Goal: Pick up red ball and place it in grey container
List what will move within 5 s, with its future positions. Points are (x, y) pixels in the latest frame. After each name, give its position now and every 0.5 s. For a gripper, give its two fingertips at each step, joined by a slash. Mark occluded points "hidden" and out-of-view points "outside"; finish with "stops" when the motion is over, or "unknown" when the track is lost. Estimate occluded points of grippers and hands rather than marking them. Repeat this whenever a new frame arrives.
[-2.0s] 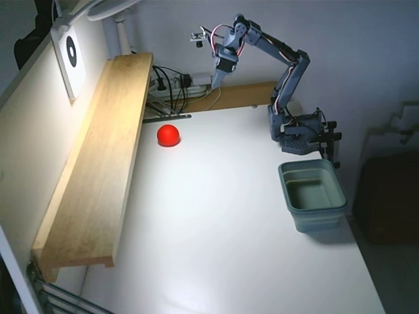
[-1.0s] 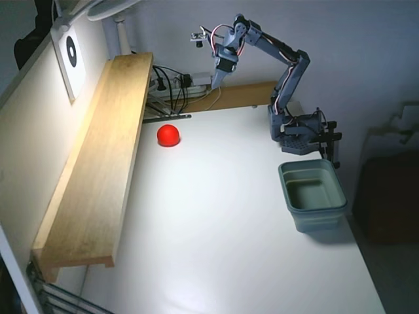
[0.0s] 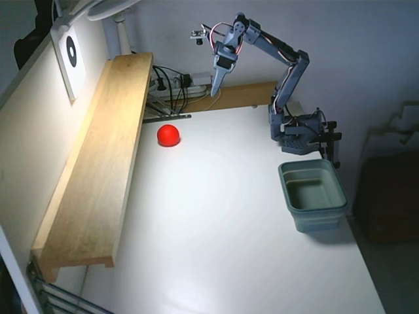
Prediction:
gripper: (213, 86)/(210, 98) (214, 84)/(208, 96) (215, 82)/(208, 94) (215, 82)/(208, 94) (218, 86)/(211, 98) (222, 99)/(215, 112) (224, 112)/(218, 125) (225, 119)/(219, 132) (225, 119)/(219, 132) (215, 115)/(208, 128) (215, 123)/(209, 136)

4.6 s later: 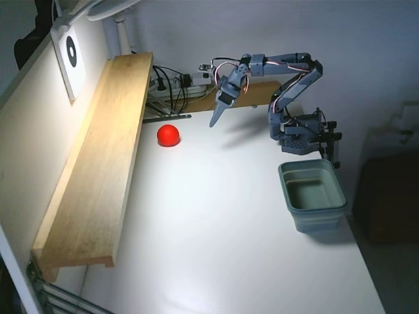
gripper: (213, 115)/(207, 127) (215, 125)/(209, 137) (209, 123)/(202, 136) (204, 121)/(198, 133) (206, 130)/(200, 142) (207, 131)/(201, 144) (202, 138)/(195, 151) (188, 140)/(181, 153) (189, 136)/(180, 148) stops

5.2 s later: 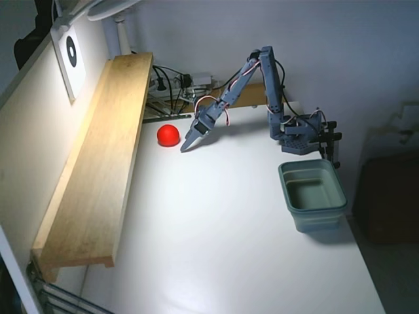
red ball: (168, 135) (168, 135) (168, 135) (167, 136) (164, 136) (164, 136) (164, 136) (169, 136) (179, 136) (190, 135) (192, 132)
gripper: (185, 138)/(177, 151) (180, 137)/(172, 150) (179, 138)/(171, 150) (174, 138)/(165, 151) (166, 137)/(157, 149) (165, 138)/(159, 147) (165, 139)/(160, 147) (167, 139)/(162, 147) (180, 139)/(175, 147) (192, 137)/(187, 146) (192, 135)/(187, 143)

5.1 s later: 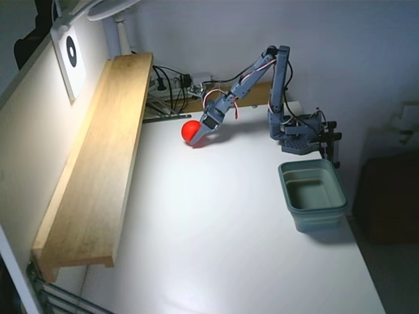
red ball: (192, 132) (190, 125) (187, 118) (185, 114) (183, 108) (181, 116) (185, 132) (207, 151) (251, 166) (262, 163) (281, 160)
gripper: (193, 134)/(188, 143) (190, 129)/(185, 137) (187, 121)/(182, 130) (186, 117)/(181, 125) (184, 111)/(178, 119) (180, 120)/(177, 128) (180, 135)/(182, 144) (197, 158)/(209, 166) (239, 176)/(260, 181) (252, 176)/(274, 179) (255, 170)/(278, 173)

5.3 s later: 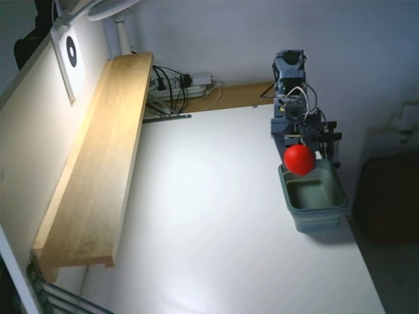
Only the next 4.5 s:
red ball: (299, 160) (316, 158) (314, 181) (312, 203) stops
gripper: (288, 172)/(313, 172) (308, 172)/(333, 170) (308, 170)/(345, 166) (308, 170)/(345, 166) (305, 169)/(342, 166) (271, 166)/(301, 168) (232, 148)/(249, 153) (209, 125)/(214, 129) (208, 105)/(209, 106) (213, 94)/(213, 94)

